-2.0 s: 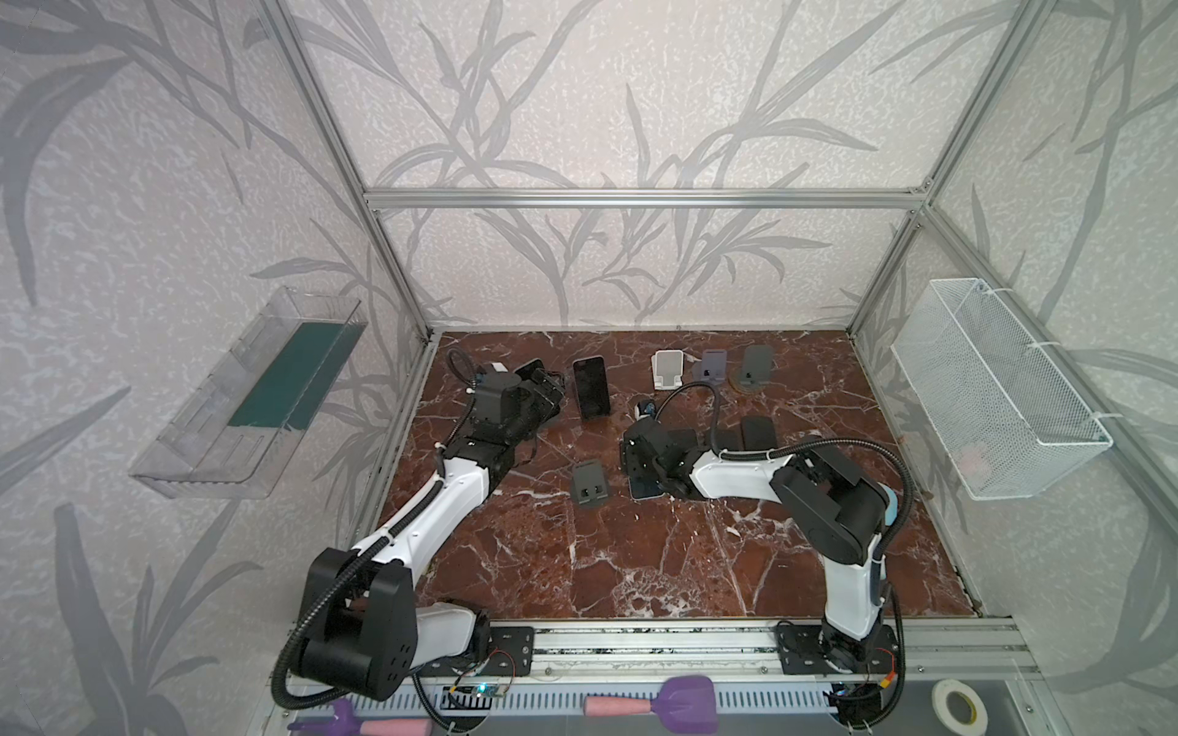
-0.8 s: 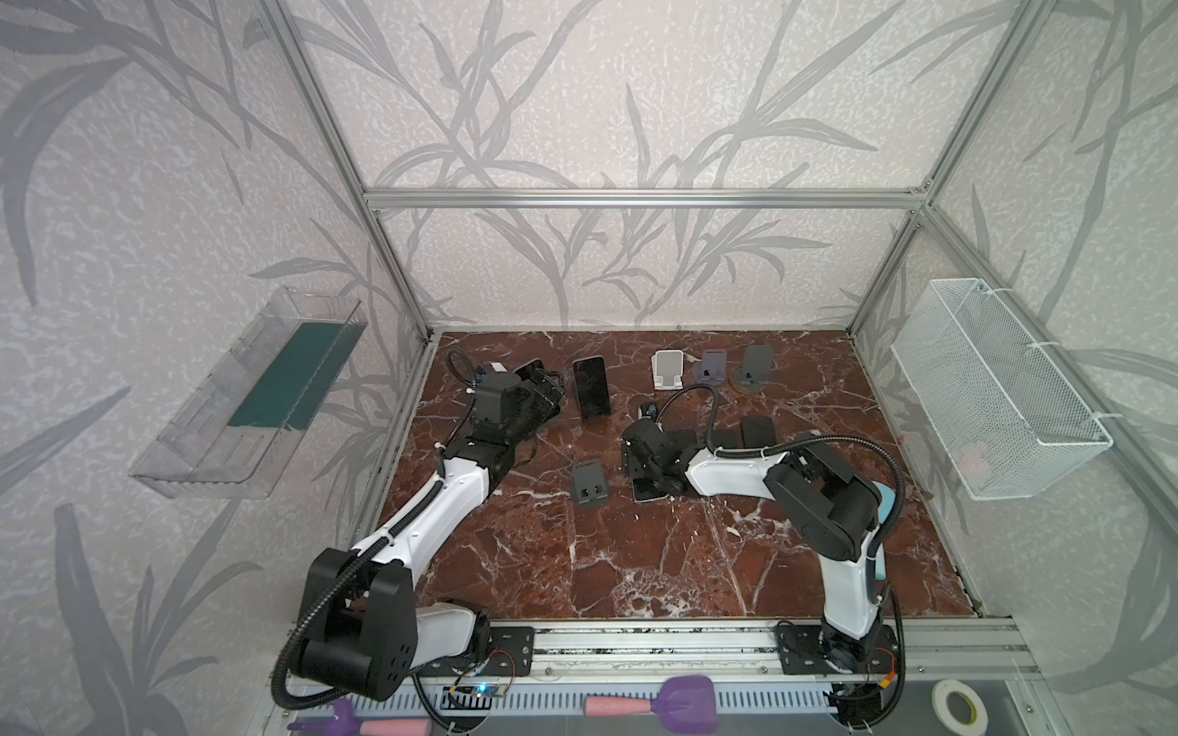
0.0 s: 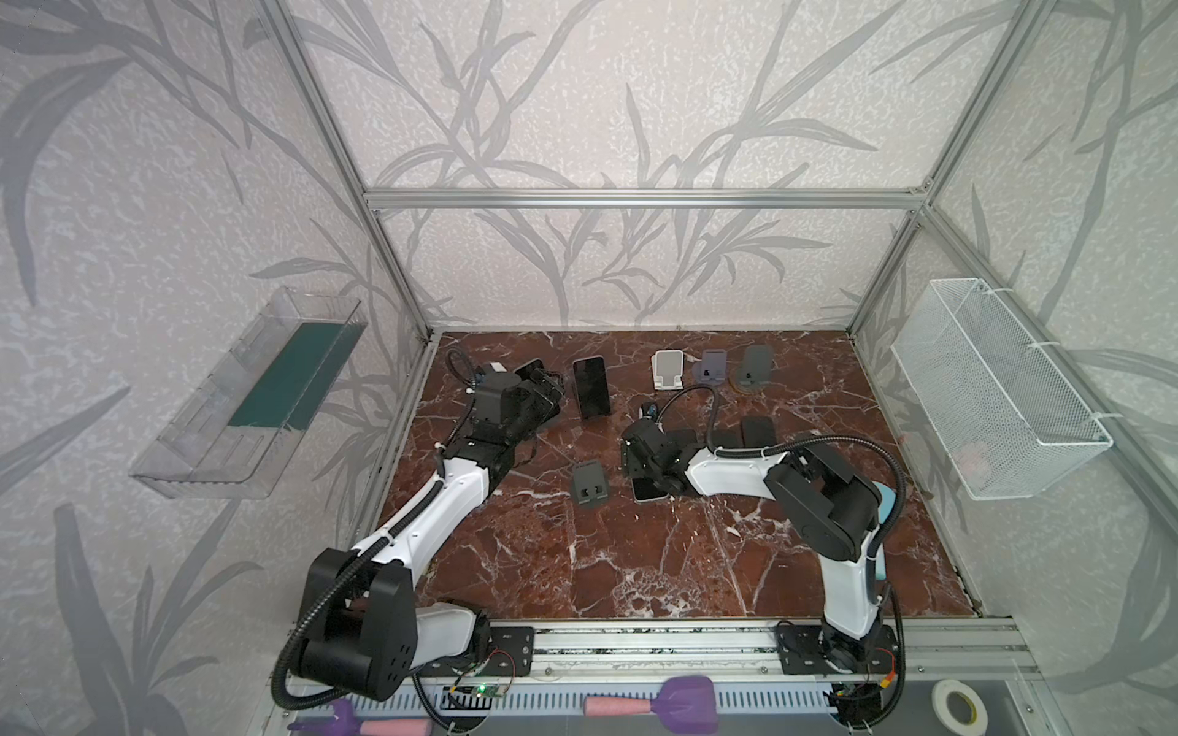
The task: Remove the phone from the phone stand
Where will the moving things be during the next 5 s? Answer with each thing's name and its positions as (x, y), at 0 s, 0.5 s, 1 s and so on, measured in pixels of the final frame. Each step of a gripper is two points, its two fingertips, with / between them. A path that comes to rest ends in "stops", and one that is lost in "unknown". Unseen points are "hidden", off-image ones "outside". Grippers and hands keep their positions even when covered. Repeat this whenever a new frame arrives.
gray phone stand: (589, 484) (589, 484) (589, 484) hidden (589, 484) (598, 476) (639, 431) (636, 391) (632, 380) stops
robot's right gripper: (626, 450)/(657, 449) (622, 442)/(657, 438) (558, 455)/(602, 440) (560, 471)/(597, 459) (577, 479)/(602, 470) (578, 463)/(604, 453) (631, 412)/(657, 408) (628, 374)/(651, 373) (621, 371)/(643, 369) (617, 372)/(641, 369) (617, 367)/(648, 361)

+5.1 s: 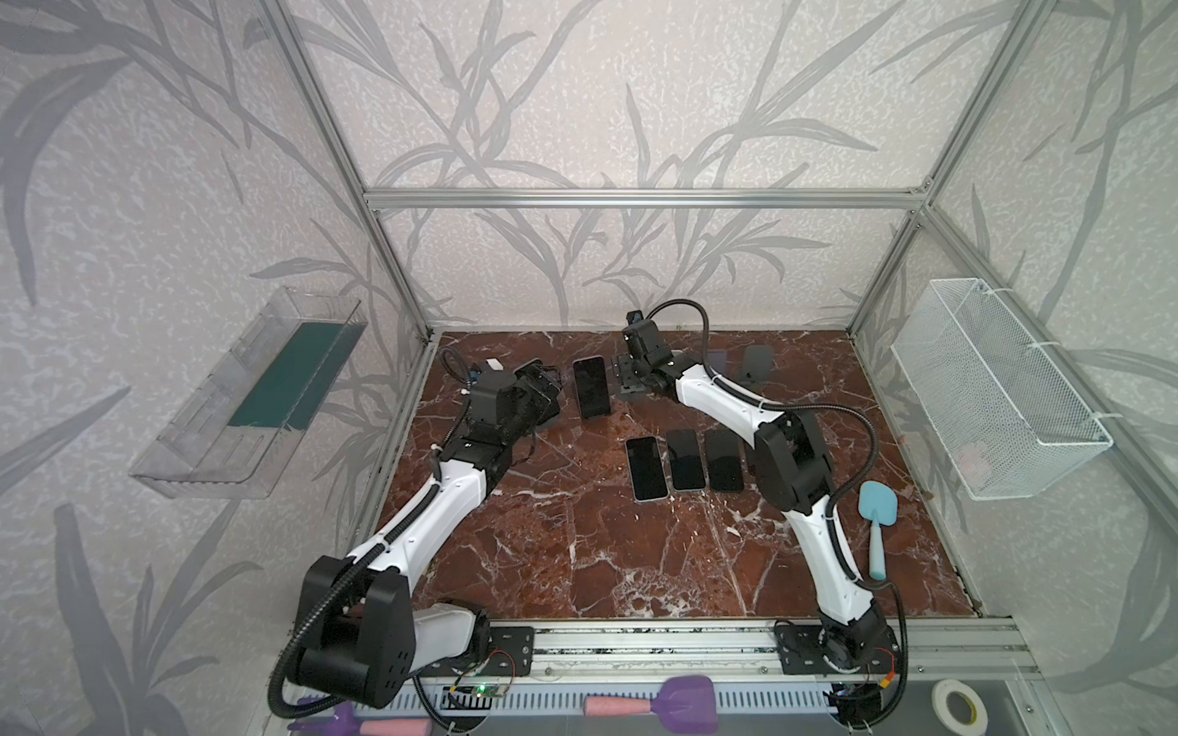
robot's left gripper: (539, 396)/(557, 368) (523, 391)/(543, 362) (518, 390)/(535, 359) stops
robot's right gripper: (619, 361)/(651, 355) (629, 358)/(662, 359) (609, 381)/(646, 378) (591, 378)/(634, 370) (576, 377)/(619, 367) (563, 365)/(604, 355) (564, 361)/(604, 351) (571, 359)/(611, 351) (572, 362)/(606, 355) stops

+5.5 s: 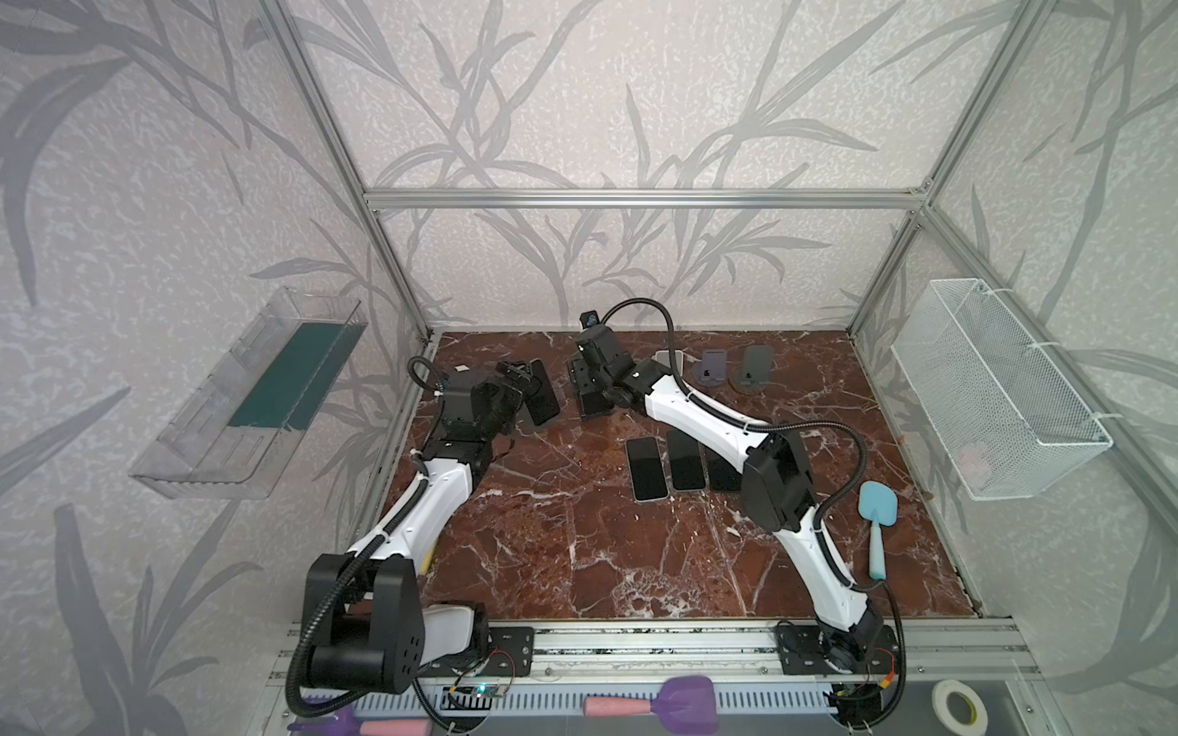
black phone: (593, 385) (600, 401) (603, 450) (604, 471) stops
robot's left gripper: (516, 397)/(527, 363) (516, 396)/(527, 362) (516, 396)/(528, 362) (517, 396)/(529, 362) (518, 397)/(530, 362) (518, 397)/(530, 363) (519, 398)/(531, 364) (521, 398)/(533, 364) (522, 398)/(534, 364) (515, 382)/(536, 350) (529, 387)/(554, 359)
robot's right gripper: (573, 364)/(603, 357) (581, 376)/(612, 367) (581, 439)/(610, 428) (578, 447)/(608, 439) (581, 453)/(611, 447) (585, 456)/(615, 451) (584, 456)/(615, 452) (582, 454)/(613, 450) (576, 457)/(611, 451) (591, 437)/(632, 416) (650, 459)/(692, 437)

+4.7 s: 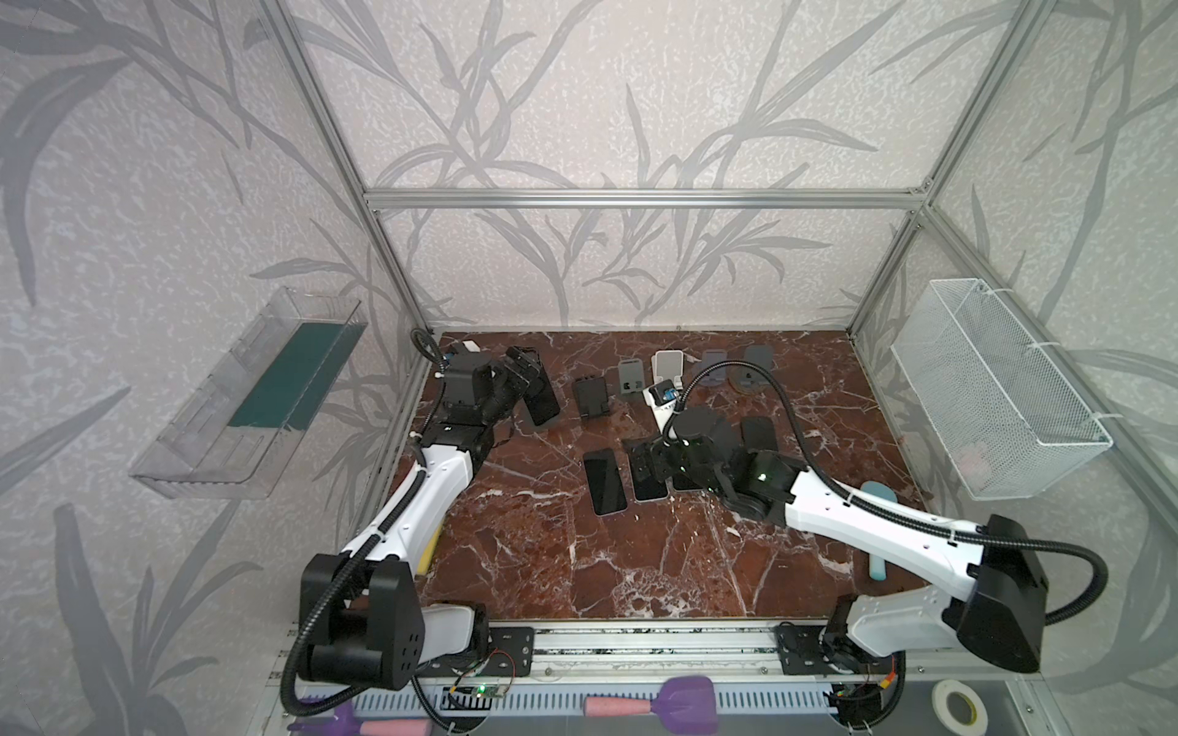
robot's left gripper: (519, 380)/(539, 350) (525, 382)/(559, 358) (516, 376)/(559, 357) (523, 376)/(563, 357) (517, 382)/(555, 366) (511, 379)/(549, 363) (512, 377)/(549, 362) (510, 383)/(543, 369) stops
robot's right gripper: (625, 441)/(667, 419) (669, 467)/(711, 449) (667, 474)/(708, 457) (679, 477)/(723, 466) (677, 475)/(721, 465) (671, 483)/(714, 471) stops

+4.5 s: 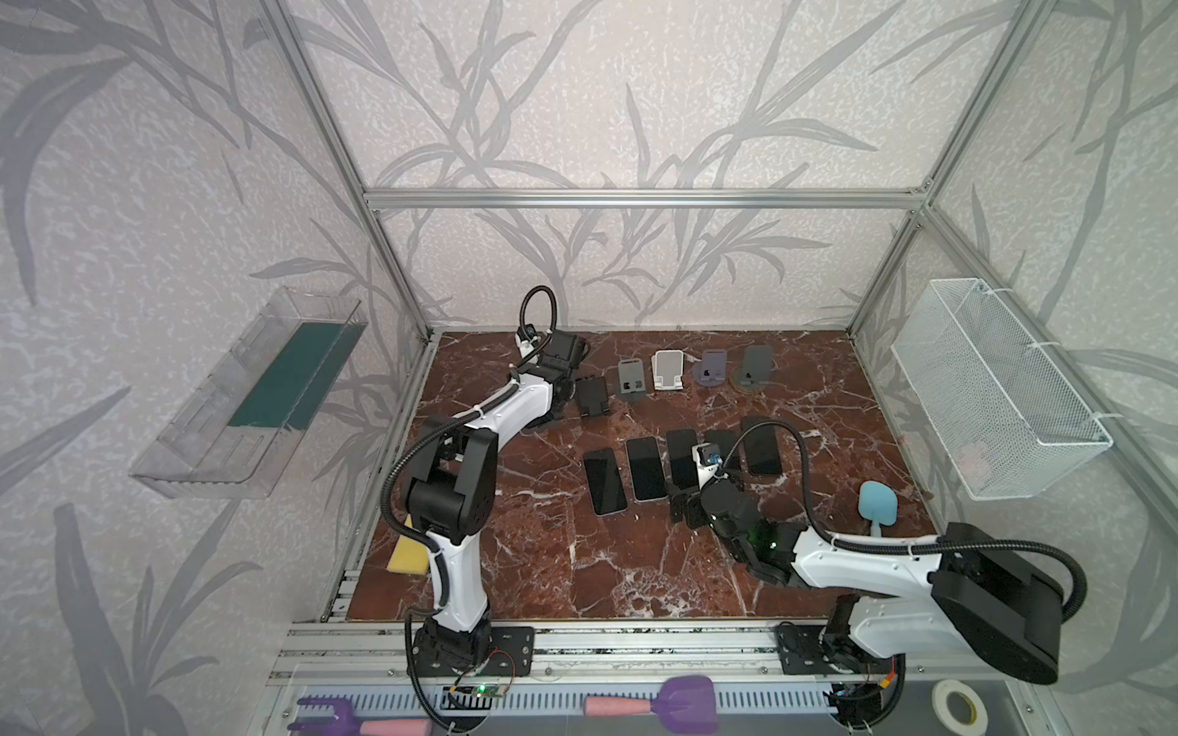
black phone: (537, 392) (538, 395) (539, 399) (544, 427) (549, 473) (559, 492) stops
robot's left gripper: (516, 381)/(544, 372) (516, 384)/(545, 375) (519, 384)/(549, 377) (525, 405)/(557, 399) (533, 459)/(565, 452) (547, 473)/(578, 466) stops
robot's right gripper: (667, 482)/(709, 470) (667, 482)/(709, 470) (666, 483)/(709, 471) (657, 485)/(698, 470) (633, 501)/(667, 476) (637, 499)/(672, 476) stops

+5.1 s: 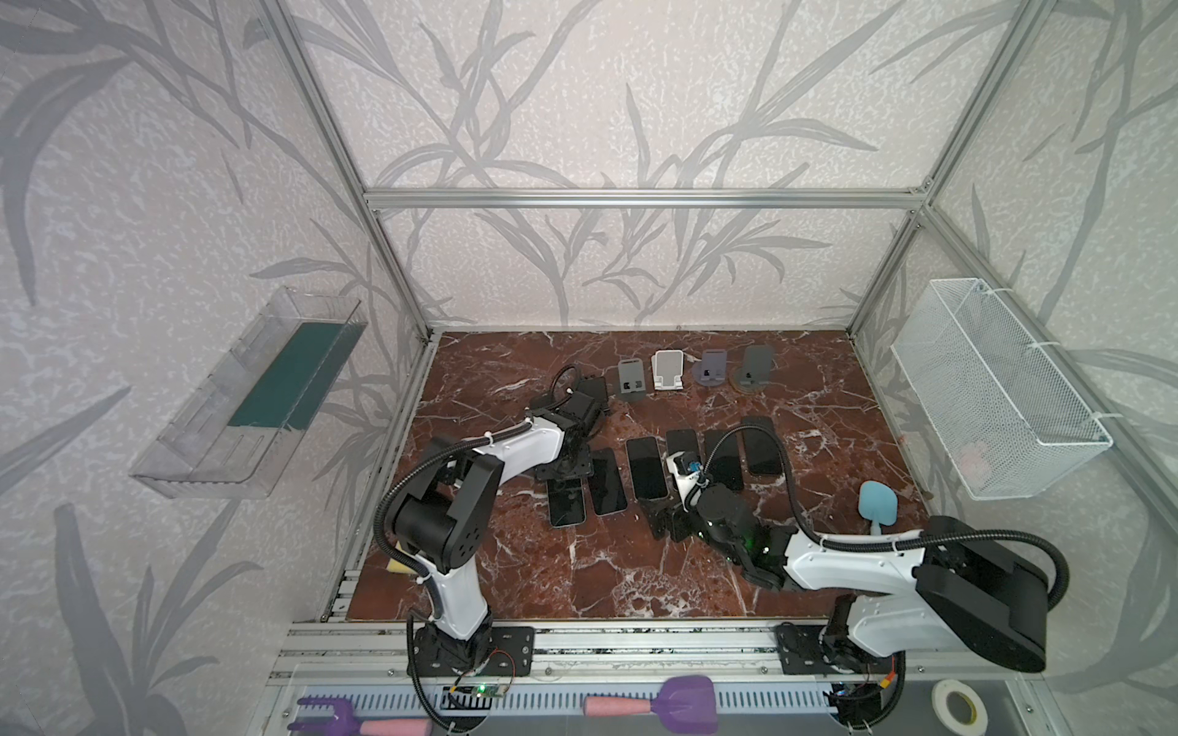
robot's left gripper: (551, 474)/(582, 469) (551, 472)/(584, 467) (545, 432)/(588, 426) (489, 431)/(538, 419) (443, 450)/(491, 436) (462, 421)/(507, 414) stops
robot's right gripper: (639, 500)/(676, 479) (639, 500)/(675, 479) (639, 500)/(676, 479) (640, 498)/(676, 478) (641, 498)/(679, 478) (644, 496)/(682, 477) (649, 485)/(689, 467) (655, 482)/(696, 466) (662, 477)/(705, 460) (671, 476)/(715, 461) (712, 440)/(765, 434)

